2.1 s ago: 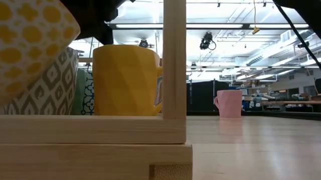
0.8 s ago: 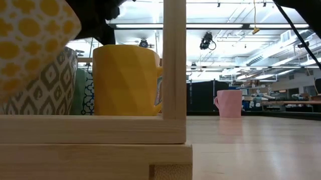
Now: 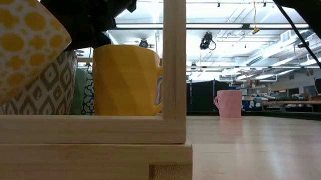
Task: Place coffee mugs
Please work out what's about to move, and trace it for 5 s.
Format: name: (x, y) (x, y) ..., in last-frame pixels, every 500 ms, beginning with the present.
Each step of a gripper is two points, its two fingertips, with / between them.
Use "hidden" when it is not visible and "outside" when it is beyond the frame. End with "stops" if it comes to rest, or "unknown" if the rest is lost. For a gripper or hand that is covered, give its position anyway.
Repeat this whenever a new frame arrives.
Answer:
white mug with yellow dots: (8, 50) (5, 54) (3, 58) (0, 62) stops
pink faceted mug: (229, 103) (229, 103) (229, 103) (229, 103) (229, 103) (229, 103) (229, 103) (229, 103) (229, 103) (233, 103) (242, 103)
robot's right gripper: (21, 46)/(26, 50) (11, 37)/(24, 48) outside/(8, 32) outside/(18, 4) outside (184, 7)/(179, 14) (221, 53)/(220, 54) (229, 79)/(229, 78) (231, 94)/(231, 92) (233, 102)/(233, 102) (235, 103)/(236, 103)

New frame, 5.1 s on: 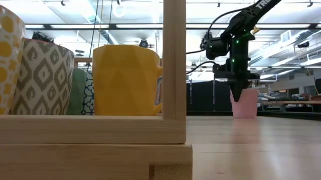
robot's right gripper: (236, 103)/(237, 103) (231, 96)/(233, 96) (230, 97)/(233, 98) (224, 97)/(228, 98) (223, 97)/(228, 98) (221, 96)/(230, 98) (221, 84)/(229, 86) (237, 57)/(242, 61) (262, 65)/(261, 66) (264, 82)/(261, 82) (263, 88)/(258, 88)

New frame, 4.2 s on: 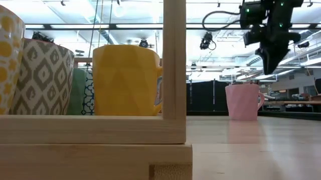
pink faceted mug: (243, 102) (243, 102) (243, 102) (243, 102) (243, 102) (239, 101) (235, 100) (233, 99) (224, 93) (218, 78) (217, 59)
robot's right gripper: (268, 73)/(265, 74) (265, 86)/(261, 86) (261, 89)/(257, 88) (261, 99)/(257, 99) (263, 105)/(258, 104) (262, 107)/(259, 107) (257, 104)/(254, 103) (256, 100)/(253, 101) (248, 95)/(245, 96) (242, 86)/(239, 88) (247, 70)/(243, 72)

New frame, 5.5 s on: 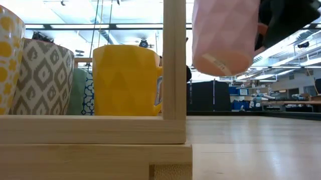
white mug with yellow dots: (0, 62) (0, 62) (0, 62) (0, 64) (0, 64) (0, 64) (0, 64) (0, 64) (0, 64) (12, 63) (36, 61)
pink faceted mug: (226, 29) (229, 8) (201, 0) (162, 2) (146, 4) (143, 3) (147, 6) (150, 9) (151, 10) (152, 11) (169, 27)
wooden tray: (90, 135) (90, 135) (88, 135) (78, 137) (73, 138) (73, 138) (73, 138) (73, 138) (73, 138) (107, 135) (146, 131)
yellow faceted mug: (127, 84) (127, 84) (127, 84) (123, 83) (121, 83) (121, 83) (121, 83) (121, 83) (121, 83) (139, 85) (160, 87)
grey diamond-patterned mug: (35, 81) (35, 81) (35, 81) (30, 81) (28, 81) (28, 81) (28, 81) (28, 81) (28, 81) (47, 82) (73, 82)
robot's left gripper: outside outside outside outside outside (93, 7)/(88, 0) (112, 46)/(110, 44) (115, 64)/(112, 63) (115, 74)/(113, 73) stops
robot's right gripper: (262, 48)/(256, 52) (278, 21)/(269, 27) (271, 16)/(260, 25) (226, 4)/(216, 13) (211, 11)/(206, 20) (209, 10)/(204, 19) (214, 12)/(208, 21) (217, 14)/(212, 24) (218, 16)/(213, 25) (218, 16)/(213, 25) (223, 24)/(217, 32)

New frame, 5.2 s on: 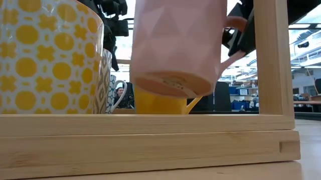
white mug with yellow dots: (44, 61) (39, 62) (39, 62) (39, 62) (39, 62) (38, 63) (36, 64) stops
pink faceted mug: (181, 38) (173, 36) (167, 52) (164, 64) (164, 64) (161, 63) (157, 62) stops
wooden tray: (149, 130) (147, 130) (146, 130) (146, 130) (146, 130) (144, 130) (141, 130) stops
yellow faceted mug: (163, 87) (162, 87) (162, 87) (162, 87) (162, 87) (165, 87) (170, 87) stops
robot's left gripper: (116, 74)/(115, 73) (119, 73)/(118, 73) (118, 73)/(118, 73) (118, 73)/(118, 73) (118, 73)/(118, 72) (124, 71)/(123, 70) (132, 75)/(131, 75) (134, 74)/(134, 74) (137, 72)/(137, 72) (139, 69)/(139, 69) (140, 60)/(140, 59)
robot's right gripper: (240, 48)/(233, 54) (227, 55)/(222, 59) (225, 89)/(219, 91) (224, 91)/(216, 93) (241, 88)/(222, 95) (236, 76)/(212, 87) (241, 82)/(216, 91) (245, 76)/(220, 86) (252, 27)/(228, 45) outside/(215, 6) outside/(204, 1)

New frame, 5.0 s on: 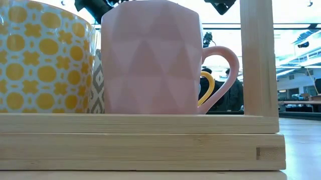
robot's left gripper: (140, 60)/(140, 59) (128, 21)/(127, 16) outside outside (63, 12)/(50, 1) (66, 27)/(53, 18) (73, 34)/(61, 27) (78, 39)/(67, 32) (81, 52)/(73, 46) (81, 54)/(73, 49) (81, 55)/(73, 50)
robot's right gripper: outside/(204, 1) outside outside (237, 2)/(232, 11) (244, 10)/(239, 20) (252, 19)/(247, 29) (254, 25)/(249, 34) (252, 38)/(247, 46) stops

